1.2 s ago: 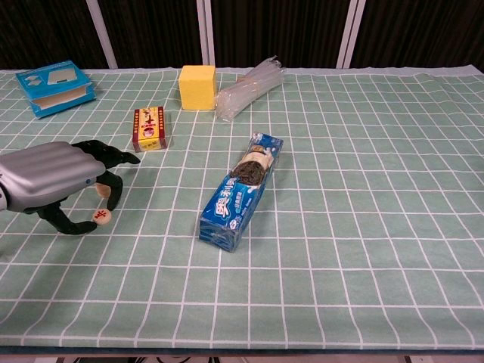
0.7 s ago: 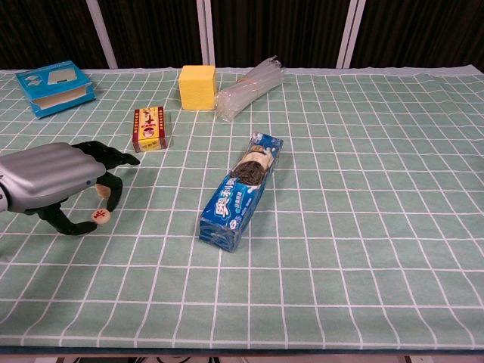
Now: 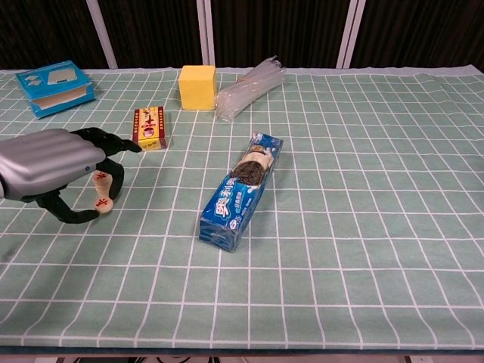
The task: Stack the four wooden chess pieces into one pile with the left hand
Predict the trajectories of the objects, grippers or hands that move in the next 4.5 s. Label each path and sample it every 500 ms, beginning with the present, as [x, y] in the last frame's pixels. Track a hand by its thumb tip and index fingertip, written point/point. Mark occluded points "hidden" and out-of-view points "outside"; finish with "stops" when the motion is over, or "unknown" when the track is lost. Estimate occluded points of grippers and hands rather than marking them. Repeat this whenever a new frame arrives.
round wooden chess piece: [104, 204] [92, 177] [90, 170] [94, 170] [98, 171] [99, 173] stops
left robot hand: [98, 213]/[111, 197] [86, 186]/[100, 170] [85, 179]/[98, 162] [89, 178]/[101, 163] [93, 179]/[105, 164] [94, 181]/[106, 165] [94, 181]/[107, 165] [95, 179]/[109, 162] [95, 178]/[112, 159] outside

